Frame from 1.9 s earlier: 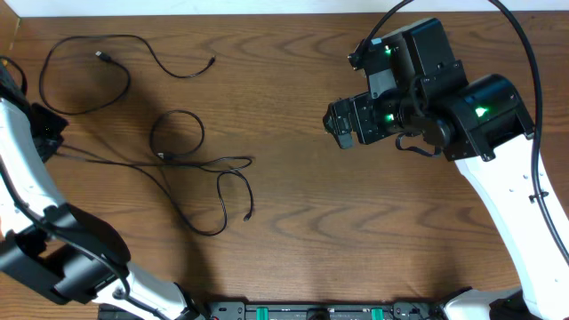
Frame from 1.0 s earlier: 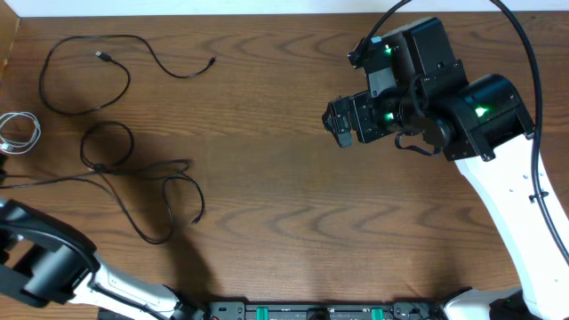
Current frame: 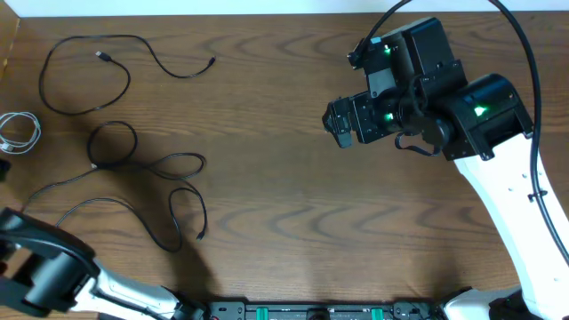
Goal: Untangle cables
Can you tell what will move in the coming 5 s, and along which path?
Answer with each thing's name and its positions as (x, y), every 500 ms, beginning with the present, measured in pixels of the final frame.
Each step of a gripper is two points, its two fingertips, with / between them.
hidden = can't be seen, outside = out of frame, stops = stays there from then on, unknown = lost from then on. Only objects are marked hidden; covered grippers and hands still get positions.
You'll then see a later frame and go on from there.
long black cable: (130, 185) (130, 185) (130, 185) (129, 185) (127, 182) (122, 172) (119, 171) stops
robot's left gripper: outside (81, 191)/(94, 149) (159, 210)/(187, 181) (162, 215)/(181, 199) (172, 195)/(173, 194) (148, 152)/(149, 151) (113, 163)/(119, 157) (96, 183)/(120, 155) (147, 147)/(168, 125) (153, 160)/(170, 146) (128, 170)/(130, 168)

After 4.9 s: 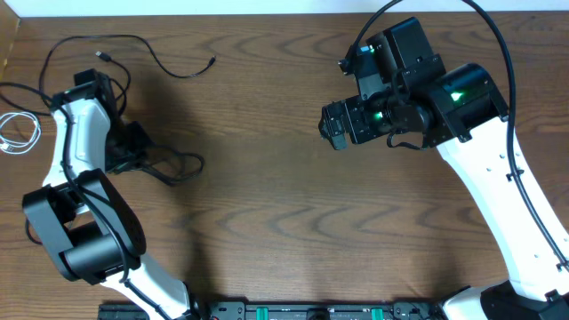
robot's left gripper: (138, 166)/(141, 164) (98, 188)/(109, 178) (82, 191)/(111, 165) (95, 141)/(112, 120) (106, 173)/(108, 171) (99, 206)/(100, 204) (122, 142)/(123, 140) (112, 176)/(113, 175) (104, 188)/(105, 186) (123, 141)/(124, 140) (119, 165)/(120, 164)

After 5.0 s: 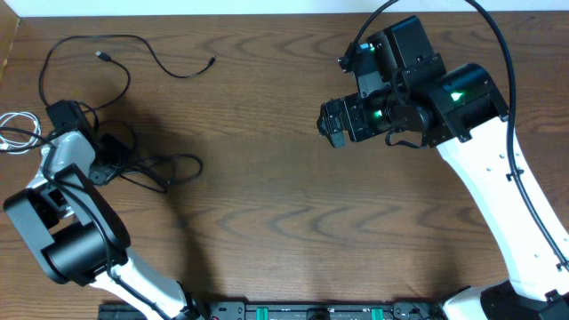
long black cable: (116, 176) (108, 182) (106, 185) (103, 188) stops
robot's left gripper: (119, 165)/(120, 164) (110, 176)/(111, 175) (85, 161)/(86, 160) (115, 114)/(126, 96) (205, 139)/(227, 124) (159, 197)/(193, 185) (131, 224)/(181, 207) stops
robot's right gripper: (320, 125)/(366, 110) (319, 121)/(365, 108) (320, 123)/(366, 110) (320, 123)/(366, 111) (346, 122)/(395, 112) (377, 148)/(431, 139) (428, 188)/(490, 175) (465, 236)/(531, 227) (465, 249)/(531, 241) (462, 231)/(529, 227) (443, 202)/(504, 193)

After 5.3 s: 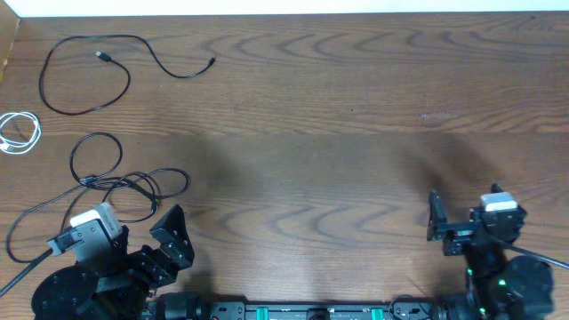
robot's left gripper: (130, 224)/(180, 207) (130, 224)/(180, 207) (130, 224)/(180, 207) (130, 224)/(180, 207) (130, 224)/(180, 207) (130, 224)/(180, 207) (130, 224)/(180, 207) (137, 238)/(186, 221) (149, 207)/(196, 198) (154, 185)/(201, 181) (159, 173)/(204, 171)
robot's right gripper: (431, 192)/(488, 186) (420, 179)/(471, 175) stops

